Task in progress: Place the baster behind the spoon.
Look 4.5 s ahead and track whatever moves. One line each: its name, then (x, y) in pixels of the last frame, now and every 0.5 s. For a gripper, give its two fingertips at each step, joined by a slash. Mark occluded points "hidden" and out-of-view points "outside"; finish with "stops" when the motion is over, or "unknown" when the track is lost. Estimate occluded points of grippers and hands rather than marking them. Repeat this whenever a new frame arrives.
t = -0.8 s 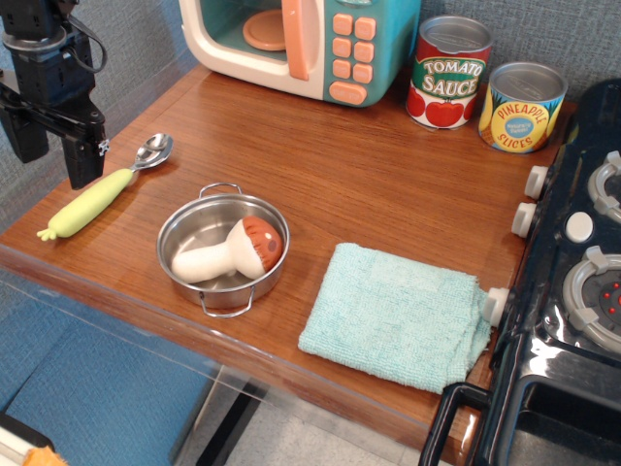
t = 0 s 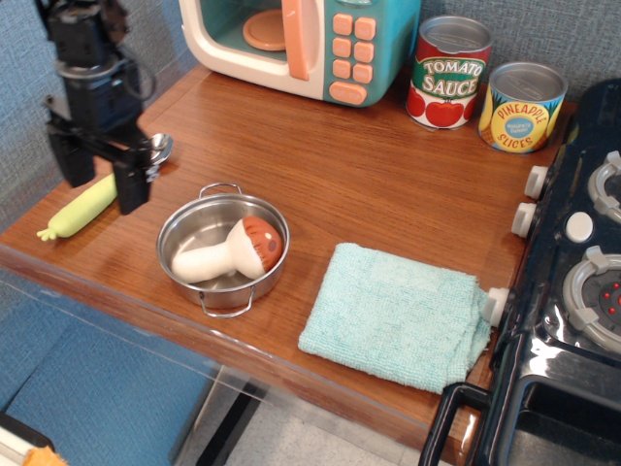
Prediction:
toy mushroom with brown cap: (229, 251) (229, 251) (225, 253) (219, 256) (231, 230) (204, 152) (190, 106) (198, 109) (206, 112) (210, 114)
black robot gripper: (81, 183)/(133, 210) (157, 199)/(204, 236) (174, 231)/(213, 273) (179, 255)/(207, 292) (195, 234)/(215, 261) (172, 160)/(192, 180) (160, 111)/(184, 129) (165, 101)/(197, 122) (170, 91)/(210, 115) (160, 87)/(204, 116)

